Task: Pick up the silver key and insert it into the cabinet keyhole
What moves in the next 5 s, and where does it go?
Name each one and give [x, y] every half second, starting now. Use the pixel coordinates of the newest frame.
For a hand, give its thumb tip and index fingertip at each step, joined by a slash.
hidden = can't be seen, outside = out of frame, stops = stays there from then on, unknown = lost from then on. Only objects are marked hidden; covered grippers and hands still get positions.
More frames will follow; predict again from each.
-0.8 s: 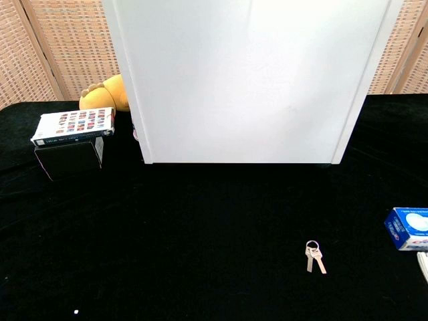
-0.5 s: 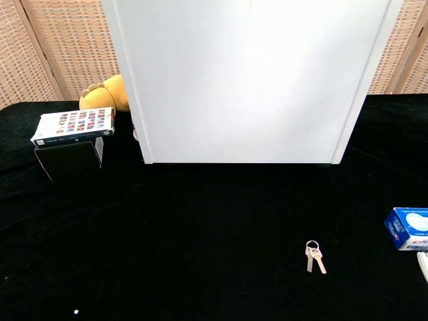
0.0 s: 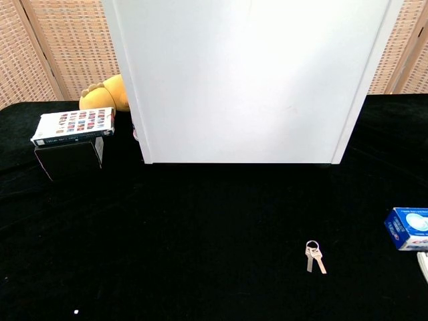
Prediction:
silver keys on ring: [314, 255] [314, 255] [314, 255] [314, 255] [314, 255] [314, 255] [315, 257] [317, 258] [315, 258] [308, 248] [302, 231]
five-fingered robot hand: outside [387, 238]/[367, 216] [339, 240]/[329, 231] [314, 242]/[308, 237] [308, 243]/[303, 238] [307, 245]/[303, 239] [311, 246]/[309, 243] [312, 247]/[310, 243] [308, 244]/[307, 240] [304, 236]/[303, 232] [298, 218]/[296, 213]

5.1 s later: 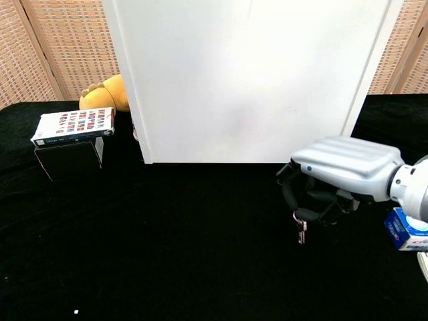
silver keys on ring: [301, 227] [304, 187] [306, 101] [299, 34] [287, 5] [272, 5] [263, 9] [255, 6] [252, 6] [253, 8] [255, 9]
five-fingered robot hand: [297, 213]/[295, 209] [300, 172]/[297, 167] [304, 82]/[302, 77] outside outside outside outside outside outside outside outside

